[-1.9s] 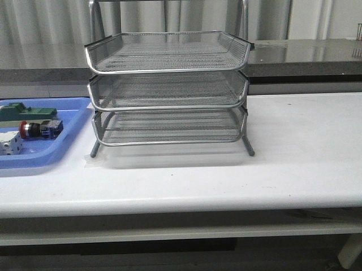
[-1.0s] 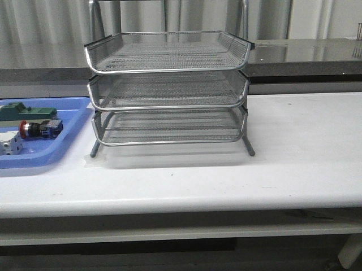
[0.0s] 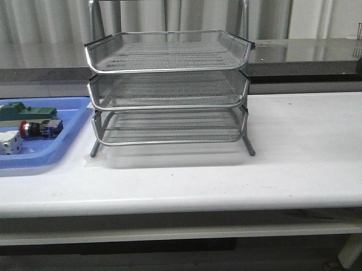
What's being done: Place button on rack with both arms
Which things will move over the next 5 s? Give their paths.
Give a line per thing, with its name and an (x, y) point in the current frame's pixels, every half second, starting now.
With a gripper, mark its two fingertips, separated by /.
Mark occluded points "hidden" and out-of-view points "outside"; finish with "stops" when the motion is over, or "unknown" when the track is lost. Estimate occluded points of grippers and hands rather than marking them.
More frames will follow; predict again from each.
silver mesh tray: (168, 90) (168, 90) (168, 90) (168, 90) (168, 90) (167, 91) (166, 92) (166, 97) (166, 106) (166, 113) (165, 116)
robot's right gripper: outside (321, 66)/(342, 87) (268, 69)/(281, 90) (225, 90)/(236, 110) (219, 90)/(229, 108) (220, 99)/(224, 107) (219, 109)/(223, 117) (221, 120)/(226, 128) (231, 139)/(237, 149) (242, 147)/(248, 158) (240, 150)/(258, 174)

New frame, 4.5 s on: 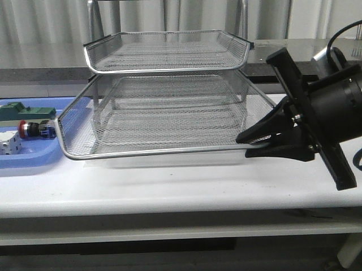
robot's right gripper: (242, 148)/(249, 158) (240, 150)/(259, 175) (244, 119)/(265, 144) (278, 136)/(304, 155) outside outside outside stops

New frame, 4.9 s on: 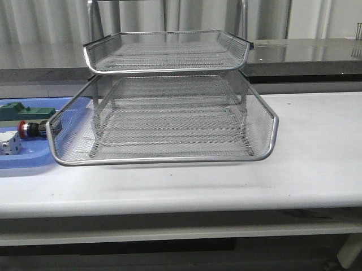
robot's left gripper: outside outside outside outside outside outside (4, 68)/(19, 88) (24, 92)/(35, 112) (31, 109)/(41, 130) (36, 119)/(46, 140) (39, 122)/(46, 137)

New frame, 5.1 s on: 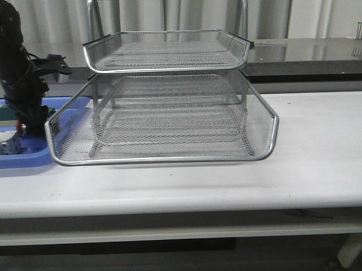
red-capped push button: (38, 128) (33, 101) (24, 55) hidden hidden (140, 37) (159, 98) (160, 112) (165, 111) stops
robot's left gripper: (40, 124)/(45, 135) (34, 108)/(38, 116) (22, 51)/(28, 58) outside outside (145, 33)/(149, 40) (166, 94)/(170, 103) (165, 94)/(171, 107) (165, 85)/(173, 98) outside/(97, 2) outside

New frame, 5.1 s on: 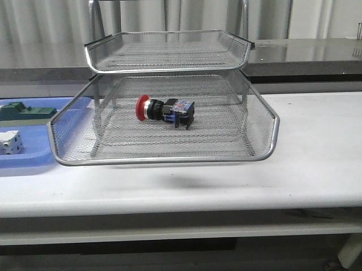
red-capped push button: (165, 111) (165, 111) (165, 111) (165, 111) (165, 111) (165, 111) (165, 111) (165, 111) (166, 109) (166, 105) (167, 101)
silver mesh tray: (164, 117) (164, 117) (164, 117) (164, 117) (164, 117) (164, 117) (164, 117) (164, 117) (165, 115) (166, 112) (166, 109)
robot's right gripper: outside outside outside outside outside outside outside (360, 114)/(360, 114) (259, 180)/(259, 180) (217, 209)/(217, 209) (188, 190)/(188, 190)

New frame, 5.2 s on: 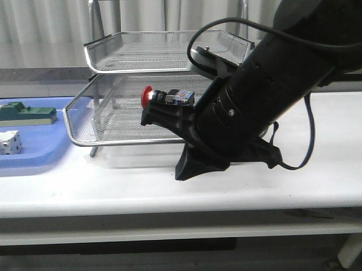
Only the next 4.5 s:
red-capped push button: (167, 100) (168, 89) (168, 85) stops
silver mesh tray: (167, 107) (167, 96) (167, 91) stops
robot's right gripper: (181, 175)/(181, 175) (190, 137)/(190, 137) (199, 123)/(199, 123) (199, 129)/(199, 129) (213, 90)/(213, 90) (315, 47)/(315, 47) outside outside outside outside

